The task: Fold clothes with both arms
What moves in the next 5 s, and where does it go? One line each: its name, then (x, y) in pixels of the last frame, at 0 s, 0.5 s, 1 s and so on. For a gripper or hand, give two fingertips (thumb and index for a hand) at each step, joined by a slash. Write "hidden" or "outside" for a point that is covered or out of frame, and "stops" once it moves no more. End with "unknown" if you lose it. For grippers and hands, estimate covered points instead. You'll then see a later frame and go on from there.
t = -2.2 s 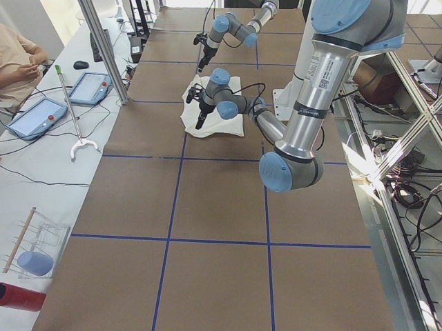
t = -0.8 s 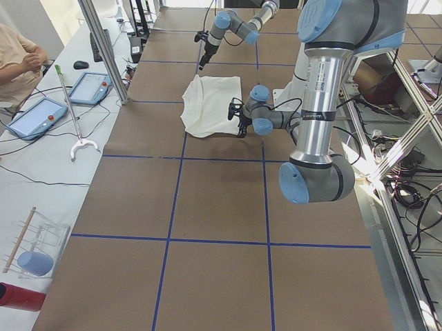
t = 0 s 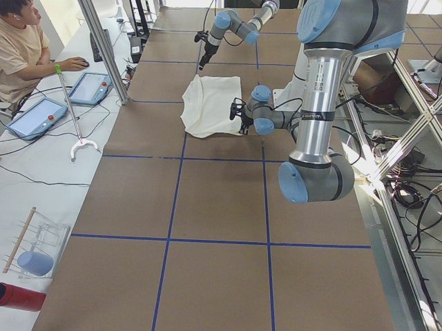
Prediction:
cream shirt: (212, 107) (208, 110) (201, 113) (187, 119) (182, 121) (182, 122) (182, 122) (182, 122) (182, 122) (187, 117) (196, 110)
robot's left gripper: (240, 132)/(241, 132) (230, 134)/(230, 134) (188, 142)/(188, 142) (150, 139)/(150, 139) (139, 144)/(142, 140) (145, 141)/(155, 130) (148, 141)/(158, 129) (151, 141)/(160, 129) stops
robot's right gripper: (201, 70)/(207, 63) (201, 70)/(207, 63) (201, 70)/(206, 63) (200, 68)/(206, 62) (200, 70)/(206, 64) (191, 87)/(198, 82) (196, 98)/(201, 94) (200, 100)/(204, 96) (201, 100)/(204, 97) (203, 97)/(203, 97) (217, 88)/(217, 88)

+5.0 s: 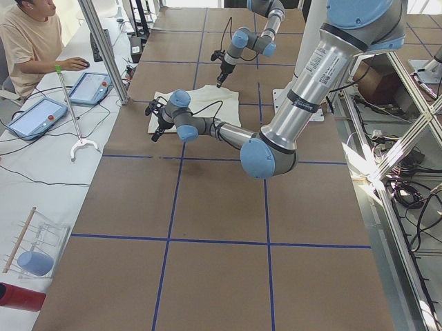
cream shirt: (196, 110) (205, 104) (209, 101) stops
person's right hand: (82, 61)/(90, 63) (82, 61)/(90, 63) (82, 61)/(90, 63) (82, 61)/(89, 63) (81, 61)/(89, 63) (81, 61)/(89, 63) (81, 61)/(88, 63) (81, 61)/(88, 63) (85, 56)/(92, 56) (90, 51)/(95, 49) (91, 50)/(97, 47)
robot's left gripper: (154, 140)/(163, 129) (156, 139)/(165, 127) (157, 139)/(166, 127) (157, 139)/(166, 127) (158, 139)/(166, 127) (159, 141)/(167, 129) (159, 141)/(168, 129) (161, 141)/(169, 129) (163, 140)/(171, 128) (171, 132)/(177, 119) (214, 119)/(216, 104)
robot's right gripper: (218, 87)/(218, 87) (232, 79)/(232, 78) (235, 81)/(236, 76) (244, 87)/(241, 78) (244, 89)/(241, 82) (244, 89)/(242, 85) (242, 86)/(242, 86) (242, 82)/(242, 82) (245, 83)/(245, 80) (243, 77)/(243, 72) (238, 66)/(240, 63)

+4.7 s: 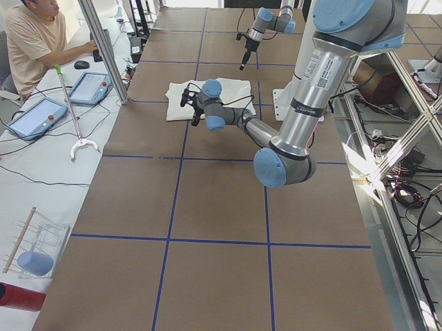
person's right hand: (92, 49)/(97, 46) (90, 51)/(97, 48) (88, 53)/(96, 50) (85, 56)/(93, 55) (82, 59)/(90, 62) (81, 59)/(89, 61) (81, 58)/(88, 58) (80, 56)/(88, 55) (88, 51)/(94, 48) (91, 50)/(97, 47) (89, 53)/(96, 51)
robot's left gripper: (188, 125)/(193, 111) (234, 115)/(233, 100) (253, 116)/(249, 105) (255, 116)/(251, 108) (255, 117)/(251, 108) (255, 117)/(251, 109) (255, 116)/(251, 108) (254, 115)/(251, 109) stops
robot's right gripper: (241, 72)/(242, 68) (236, 63)/(239, 62) stops

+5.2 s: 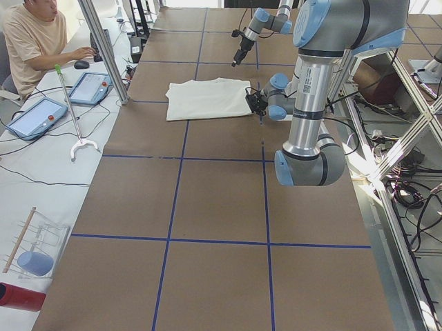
cream shirt: (209, 99) (209, 99) (210, 99) (210, 99) (210, 99) (214, 99) (222, 98) (229, 96) (232, 97) (228, 100) (224, 103)
person's right hand: (88, 54)/(96, 52) (88, 56)/(97, 54) (87, 55)/(95, 54) (85, 56)/(93, 56) (83, 59)/(90, 61) stops
robot's left gripper: (253, 112)/(253, 112) (253, 112)/(253, 111) (253, 111)/(253, 110) (254, 110)/(254, 110) (254, 110)/(254, 110) (254, 110)/(254, 109) (257, 94)/(257, 94) (269, 76)/(269, 76) (258, 76)/(258, 76) (238, 82)/(237, 82) (225, 92)/(225, 92)
robot's right gripper: (233, 67)/(237, 65) (234, 77)/(240, 74) (237, 82)/(242, 78) (237, 83)/(241, 79) (237, 83)/(240, 81) (238, 82)/(238, 82) (242, 74)/(242, 74) (257, 61)/(257, 61) (246, 66)/(246, 66) (231, 70)/(231, 70) (221, 77)/(221, 77)

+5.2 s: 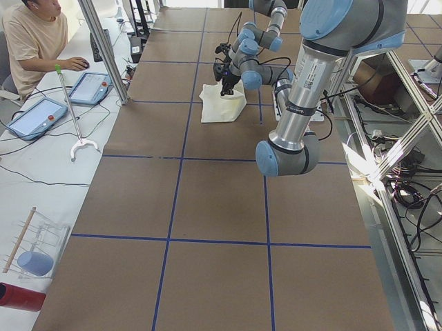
robot's left gripper: (222, 95)/(222, 95) (216, 102)/(216, 101) (215, 104)/(215, 97) (217, 101)/(218, 87) (218, 100)/(219, 86) (218, 100)/(219, 86) (218, 99)/(219, 86) (219, 99)/(221, 85) (221, 103)/(228, 90) (223, 107)/(232, 95) (234, 107)/(244, 96)
robot's right gripper: (219, 80)/(219, 79) (216, 82)/(216, 82) (212, 83)/(216, 78) (216, 81)/(221, 74) (227, 88)/(228, 79) (224, 90)/(224, 80) (200, 84)/(201, 73) (184, 71)/(187, 62) (187, 64)/(189, 56) stops

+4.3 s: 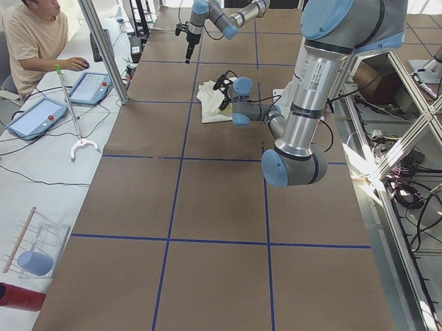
person's left hand: outside outside outside outside (61, 45)/(69, 42) (76, 42)/(83, 39) (83, 41)/(90, 39) (74, 45)/(81, 44) (70, 48)/(76, 49) (70, 51)/(75, 54) (70, 51)/(75, 55)
robot's left gripper: (221, 106)/(230, 94) (230, 108)/(239, 96) (239, 107)/(249, 95) (245, 109)/(256, 97) (247, 112)/(257, 100) (239, 106)/(246, 91) (236, 95)/(237, 79) (236, 105)/(236, 89) (236, 109)/(236, 93) (235, 102)/(235, 86) (226, 106)/(226, 90)

